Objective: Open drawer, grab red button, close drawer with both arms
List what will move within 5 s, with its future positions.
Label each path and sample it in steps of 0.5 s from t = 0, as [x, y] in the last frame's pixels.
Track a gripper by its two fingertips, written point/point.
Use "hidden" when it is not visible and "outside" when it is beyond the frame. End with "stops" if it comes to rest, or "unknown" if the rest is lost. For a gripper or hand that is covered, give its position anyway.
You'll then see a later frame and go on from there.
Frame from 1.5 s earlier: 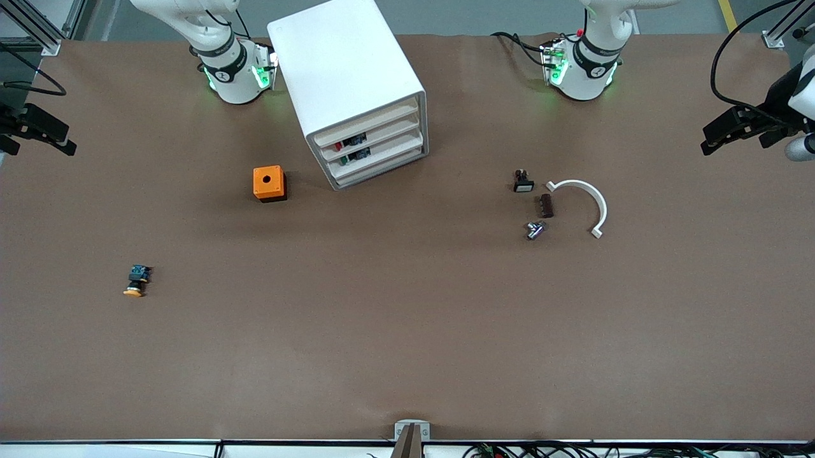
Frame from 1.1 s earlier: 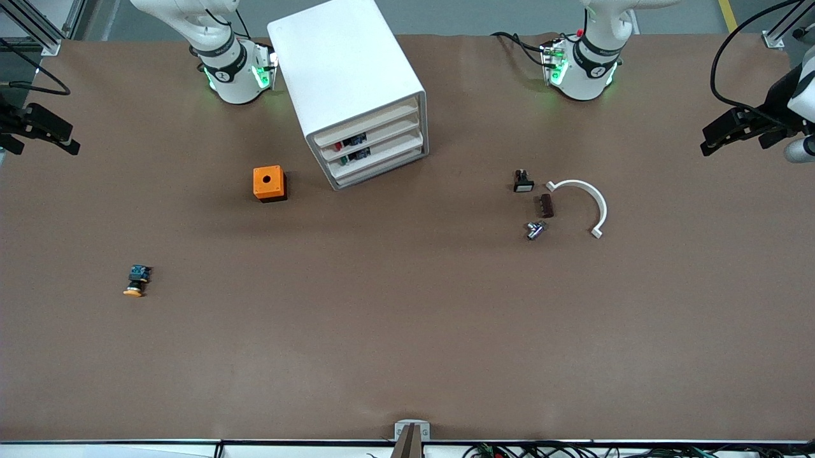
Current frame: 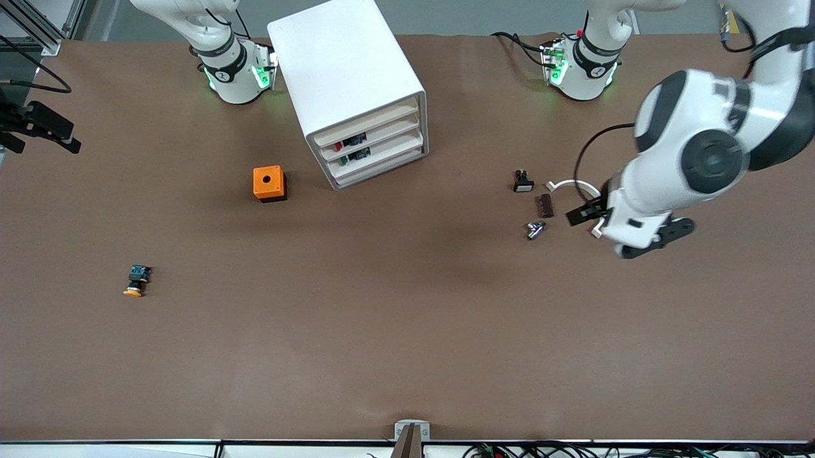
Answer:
red push button: [350, 141] [350, 141] [350, 141] [350, 141] [350, 141] [352, 144] [355, 148] [360, 157] [368, 176] [376, 192] [376, 192]
white drawer: [354, 109] [354, 109] [354, 109] [354, 109] [354, 109] [356, 113] [358, 117] [362, 126] [371, 145] [378, 160] [378, 160]
robot's left gripper: [576, 217]/[616, 199] [498, 211]/[526, 184] [455, 195]/[468, 161] [418, 177]/[420, 144] [402, 160]/[397, 134] [391, 145]/[386, 126] [387, 133]/[386, 129] [401, 159]/[399, 155] [414, 183]/[413, 179] [418, 199]/[415, 180] [452, 237]/[447, 208]
robot's right gripper: [25, 149]/[77, 149] [27, 150]/[79, 149] [59, 194]/[107, 193] [69, 202]/[114, 209] [182, 178]/[217, 203] [250, 164]/[282, 193] [250, 172]/[279, 202] [252, 170]/[281, 200] [296, 163]/[322, 193] [349, 163]/[371, 194] [364, 168]/[385, 197]

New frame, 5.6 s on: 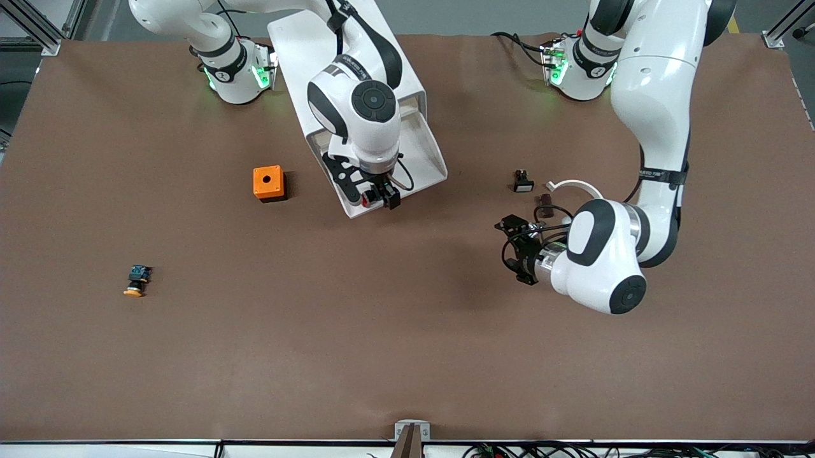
red push button: [376, 192] [376, 192] [359, 200] [279, 231] [198, 262] [165, 280] [174, 282] stops
white drawer: [378, 160] [378, 160] [378, 160] [378, 160] [378, 160] [374, 152] [364, 131] [356, 113] stops
robot's left gripper: [505, 259]/[496, 226] [537, 269]/[536, 230] [531, 264]/[548, 228] [489, 260]/[515, 231] [425, 230]/[457, 212] [388, 204]/[421, 192] [372, 180]/[404, 169] [363, 159]/[394, 146] [362, 155]/[392, 141] [376, 182]/[405, 163] [460, 245]/[488, 219]
robot's right gripper: [367, 174]/[387, 203] [373, 185]/[381, 197] [361, 190]/[370, 203] [268, 226]/[282, 236] [180, 263]/[195, 267] [161, 274]/[176, 275] [168, 278]/[182, 279] [159, 277]/[188, 280] [131, 267]/[167, 270] [82, 233]/[125, 236] [55, 218]/[101, 224]

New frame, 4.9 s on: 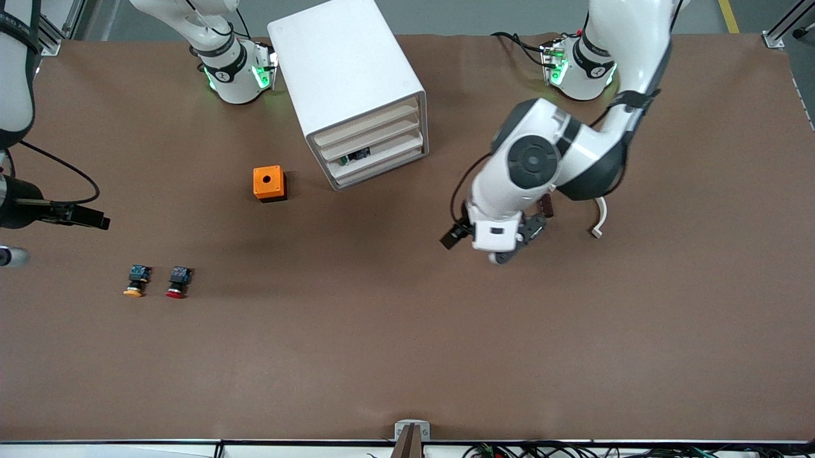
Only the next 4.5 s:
robot's left gripper: [451, 241]/[479, 215] [543, 263]/[574, 237] [614, 246]/[655, 226] [667, 213]/[715, 200] [693, 163]/[748, 155] [695, 125]/[751, 119] [691, 125]/[747, 120] [688, 134]/[743, 129] [691, 135]/[746, 129] unknown
robot's right gripper: [60, 219]/[105, 224] [39, 217]/[87, 223] [17, 187]/[68, 193] [10, 148]/[62, 152] [27, 150]/[77, 153] [33, 151]/[82, 153] [42, 147]/[92, 148] [41, 147]/[91, 148] [34, 152]/[84, 153] unknown

